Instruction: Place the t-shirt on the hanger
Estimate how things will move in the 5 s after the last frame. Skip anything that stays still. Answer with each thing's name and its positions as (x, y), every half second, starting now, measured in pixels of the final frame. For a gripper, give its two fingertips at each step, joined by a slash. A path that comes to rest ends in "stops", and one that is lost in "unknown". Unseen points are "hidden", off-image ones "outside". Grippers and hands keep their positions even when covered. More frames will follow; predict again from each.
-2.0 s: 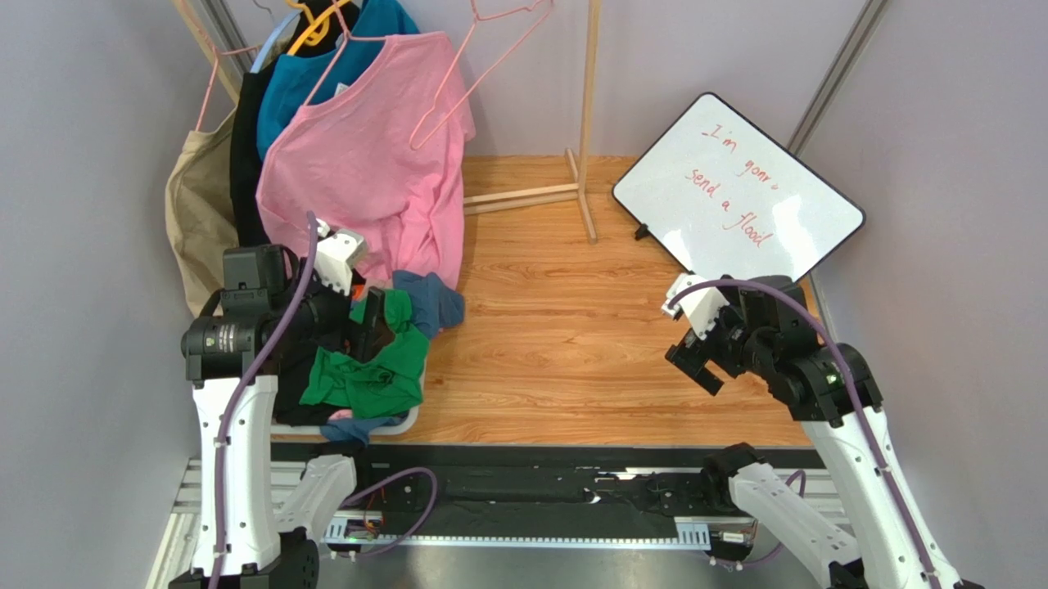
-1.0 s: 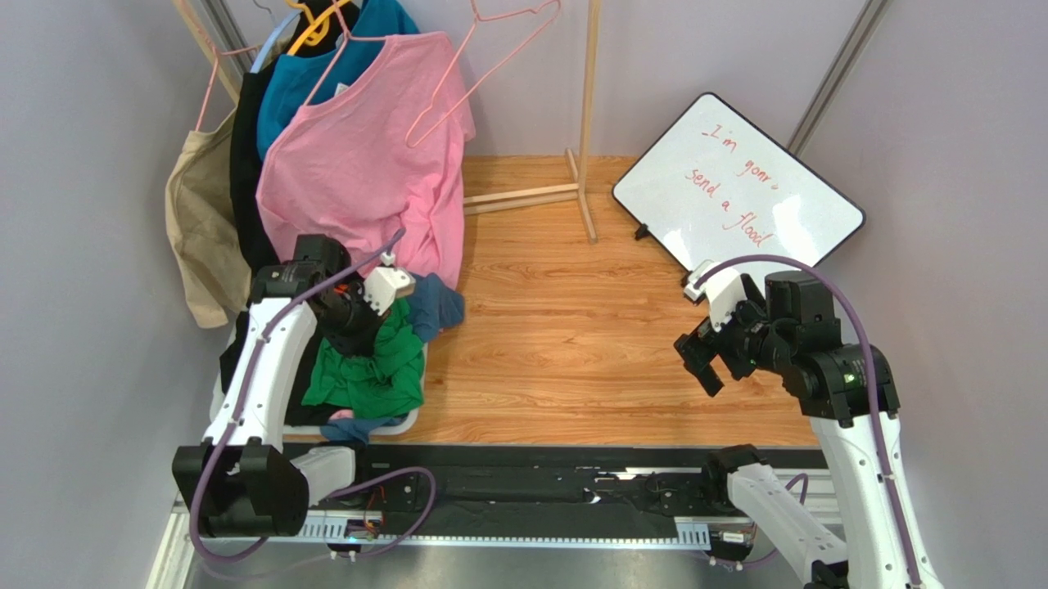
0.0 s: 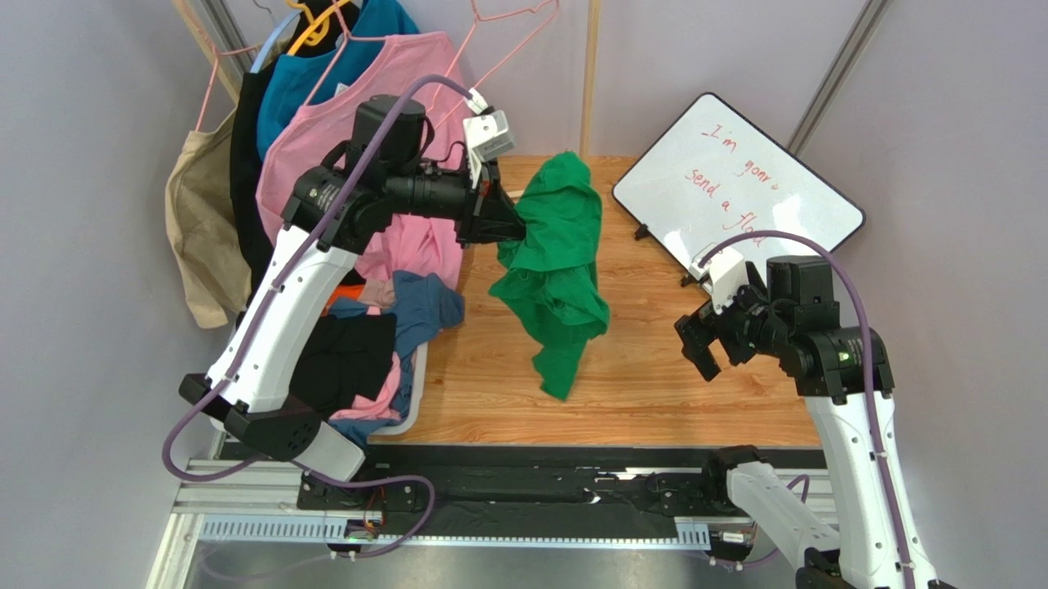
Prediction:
green t-shirt: (553, 270) (550, 173) (603, 383) (603, 383) (604, 383) (608, 385) (594, 392) (584, 394) (583, 385) (578, 328) (571, 337)
robot's left gripper: (533, 231)/(533, 231) (533, 163)/(533, 163) (528, 387)/(515, 427) (487, 302)/(494, 339) (503, 305)/(511, 337) (487, 349)/(487, 349) (449, 372)/(449, 382) (512, 296)/(517, 324) (524, 326)/(524, 326) (504, 212)/(504, 212) (472, 362)/(472, 382)
robot's right gripper: (687, 352)/(728, 315) (691, 327)/(738, 297) (691, 321)/(735, 295) (640, 348)/(660, 325) (667, 382)/(685, 361) (683, 362)/(684, 362) (696, 380)/(696, 380) (685, 404)/(685, 404) (685, 381)/(686, 380) (704, 252)/(704, 251) (694, 432)/(697, 390)

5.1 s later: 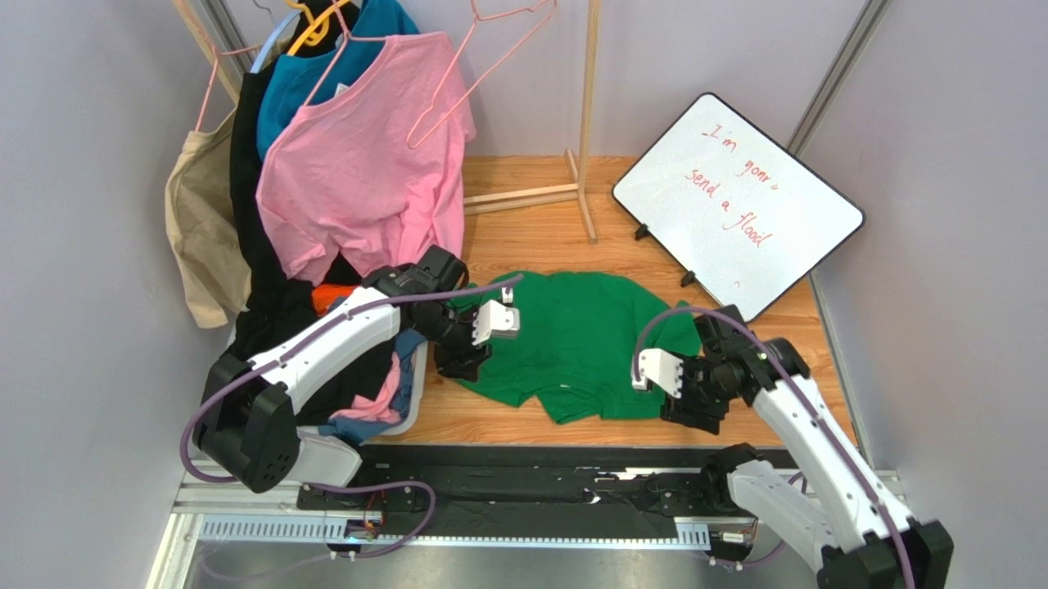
green t-shirt: (570, 344) (570, 344) (570, 341) (571, 316) (573, 313) (573, 362) stops
robot's left gripper: (478, 360)/(478, 380) (498, 380)/(493, 399) (494, 380)/(494, 380) (497, 233)/(497, 233) (474, 308)/(474, 308) (488, 374)/(488, 374) (488, 365)/(488, 368) (459, 156)/(485, 193) (466, 199)/(487, 225) (430, 91)/(465, 123) (439, 83)/(468, 104)
robot's right gripper: (688, 424)/(690, 391) (660, 417)/(659, 391) (662, 393)/(662, 392) (698, 242)/(698, 242) (708, 314)/(708, 313) (675, 386)/(675, 386) (668, 375)/(670, 366) (667, 361)/(685, 318) (655, 362)/(678, 323) (648, 371)/(672, 336) (648, 370)/(672, 336)

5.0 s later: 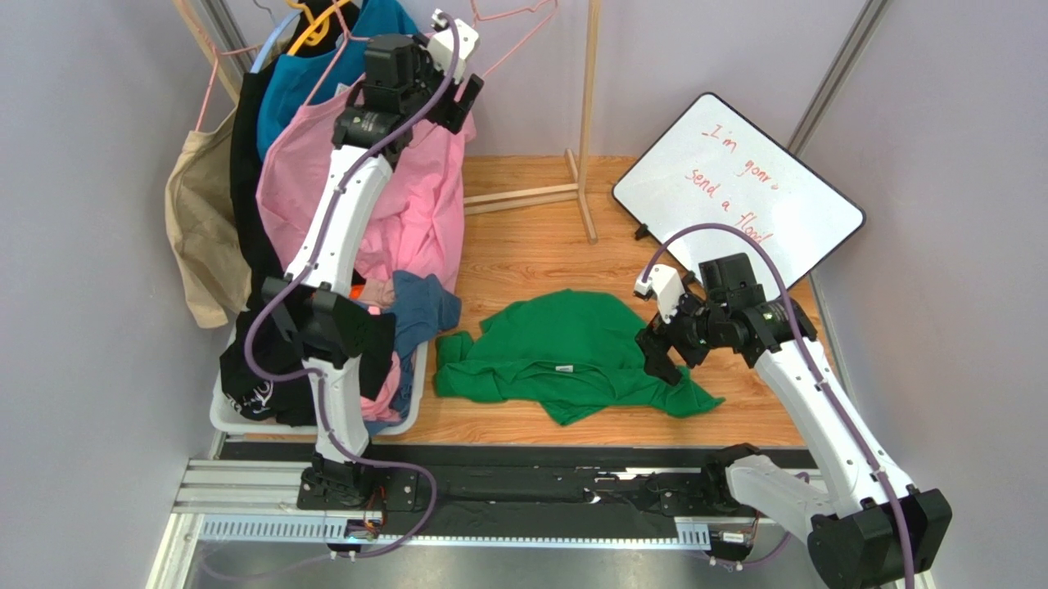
pink wire hanger: (480, 59) (485, 37) (472, 32) (497, 122) (551, 290) (574, 319) (590, 335) (624, 360) (633, 350) (632, 345) (622, 343)
robot's left gripper: (436, 76)/(469, 101) (452, 87)/(452, 87) (437, 77)/(437, 77) (438, 206)/(438, 206) (480, 345)/(480, 345) (501, 354)/(501, 354) (493, 340)/(496, 365) (491, 350)/(498, 375) (502, 355)/(508, 371) (500, 344)/(509, 366) (507, 353)/(507, 353)
robot's right gripper: (648, 370)/(672, 336) (648, 370)/(673, 335) (649, 368)/(674, 333) (645, 318)/(672, 275) (593, 314)/(608, 258) (568, 315)/(575, 281) (587, 315)/(587, 314) (627, 351)/(627, 350) (630, 340)/(630, 339) (629, 334)/(629, 334) (617, 333)/(617, 332)

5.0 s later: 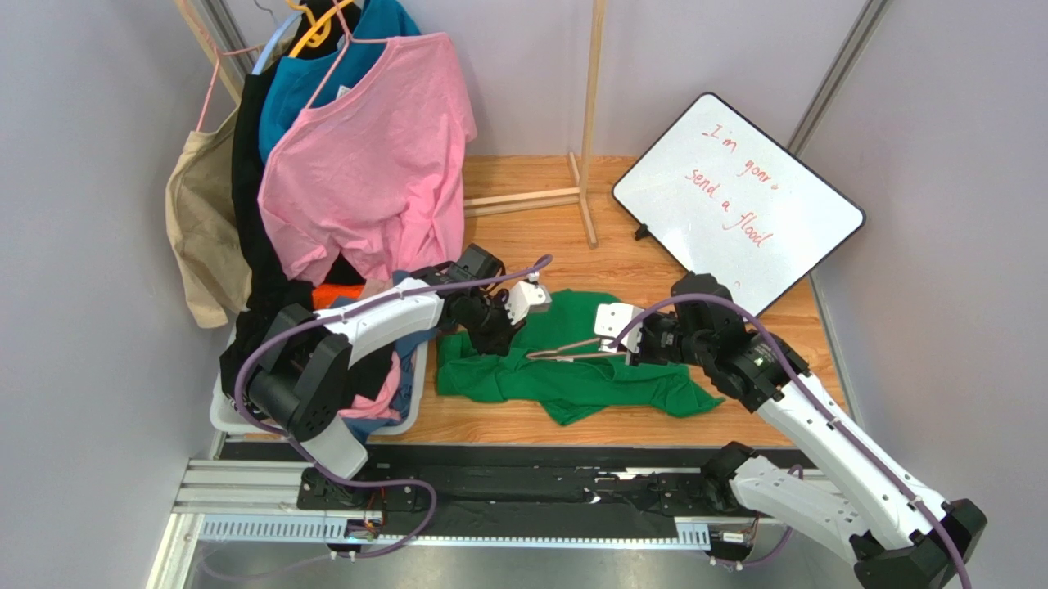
pink wire hanger: (622, 344) (619, 342) (608, 334) (595, 353) (569, 344) (534, 346) (534, 348) (528, 352) (522, 351) stops
robot's left gripper: (507, 353)/(507, 353) (510, 357)/(510, 357) (504, 343)/(506, 350) (480, 321)/(485, 343) (488, 335)/(491, 364) (516, 333)/(516, 354) (522, 352)/(522, 352) (518, 345)/(518, 345) (513, 340)/(513, 340) (510, 335)/(510, 335) (506, 335)/(506, 335)
robot's right gripper: (618, 333)/(618, 332) (607, 333)/(607, 333) (585, 327)/(586, 327) (562, 346)/(562, 346) (531, 343)/(531, 342) (521, 348)/(521, 348) (526, 347)/(526, 346) (555, 373)/(565, 324) (604, 381)/(614, 355) (592, 391)/(608, 367) (604, 379)/(607, 374)

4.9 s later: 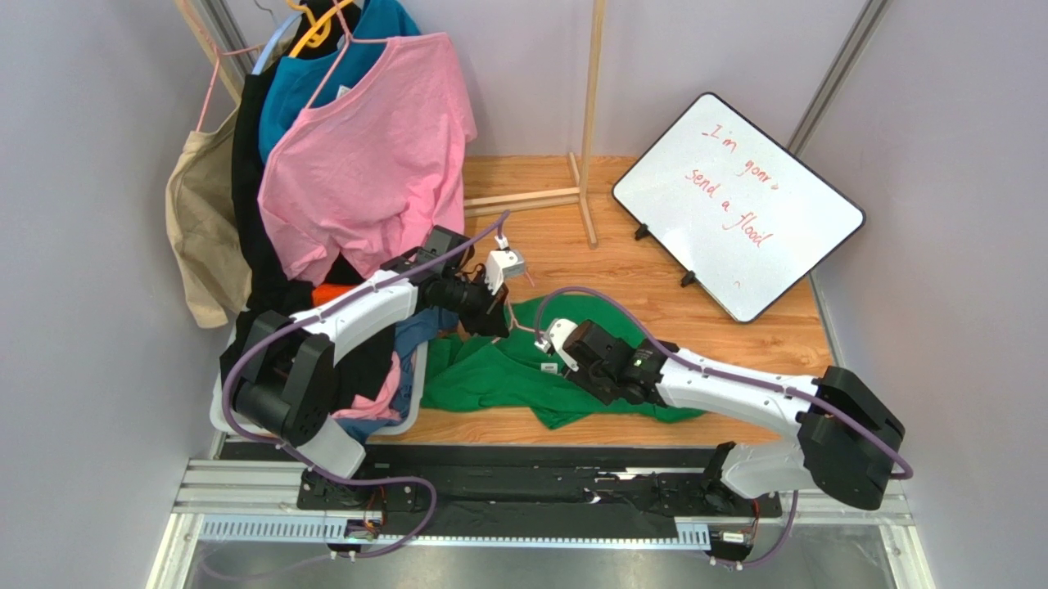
green t-shirt: (560, 363) (559, 363) (560, 362) (560, 362) (563, 362) (566, 358) (567, 340) (562, 343) (560, 337) (548, 346) (553, 348)
pink wire hanger: (516, 347) (513, 346) (517, 344) (515, 347) (542, 347) (563, 317) (562, 286) (559, 291) (575, 279) stops
robot's left gripper: (508, 334)/(508, 334) (492, 333)/(492, 333) (489, 336)/(489, 336) (493, 341)/(493, 341) (539, 327)/(539, 327) (557, 307)/(557, 307) (552, 267)/(552, 267) (550, 276)/(550, 276) (508, 243)/(512, 280) (545, 297)/(543, 325) (550, 311)/(550, 311)
robot's right gripper: (598, 386)/(606, 375) (627, 362)/(627, 361) (626, 344)/(627, 344) (637, 334)/(637, 334) (627, 339)/(627, 339) (622, 335)/(646, 308) (603, 297)/(618, 261) (575, 277)/(576, 271) (586, 265)/(586, 264) stops

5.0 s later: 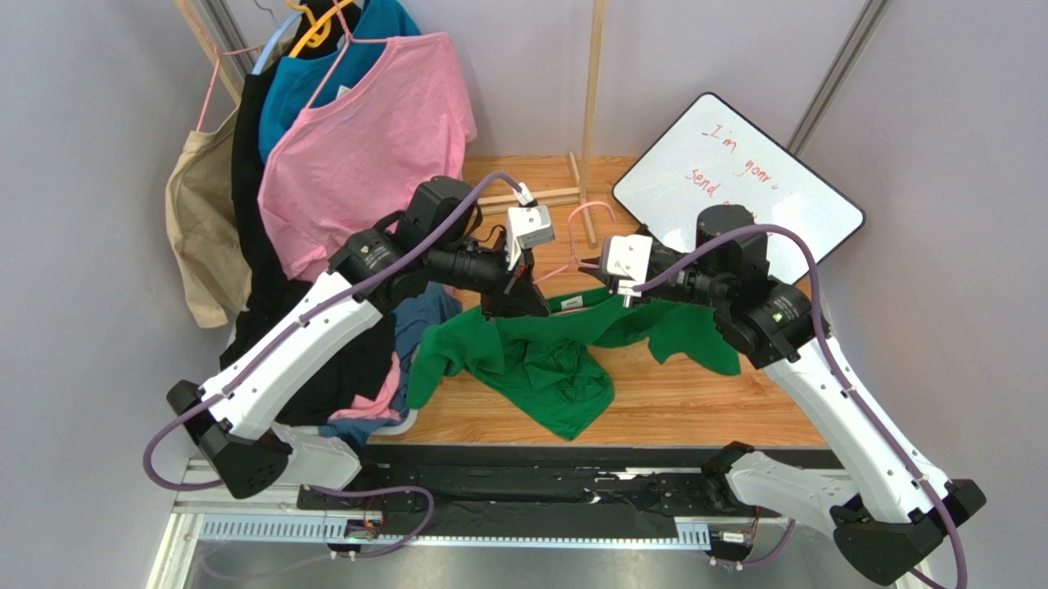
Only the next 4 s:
green t-shirt: (553, 349) (518, 290) (493, 164) (492, 144) (490, 141) (482, 141) (482, 141) (468, 144) (464, 144)
pink wire hanger: (580, 281) (509, 190) (483, 65) (483, 51) (472, 39) (458, 40) (454, 43) (445, 52) (441, 52)
robot's left gripper: (549, 310)/(549, 310) (500, 234)/(500, 234) (471, 90)/(471, 90) (489, 105)/(489, 105) (468, 63)/(468, 63) (466, 73)/(466, 73) (461, 86)/(468, 84) (385, 107)/(426, 96) (342, 187)/(394, 200)
robot's right gripper: (580, 266)/(581, 262) (590, 262)/(619, 200) (639, 248)/(691, 196) (641, 253)/(694, 204) (638, 259)/(690, 211) (638, 263)/(689, 215) (637, 265)/(689, 217) (643, 273)/(694, 226) (682, 297)/(739, 255)

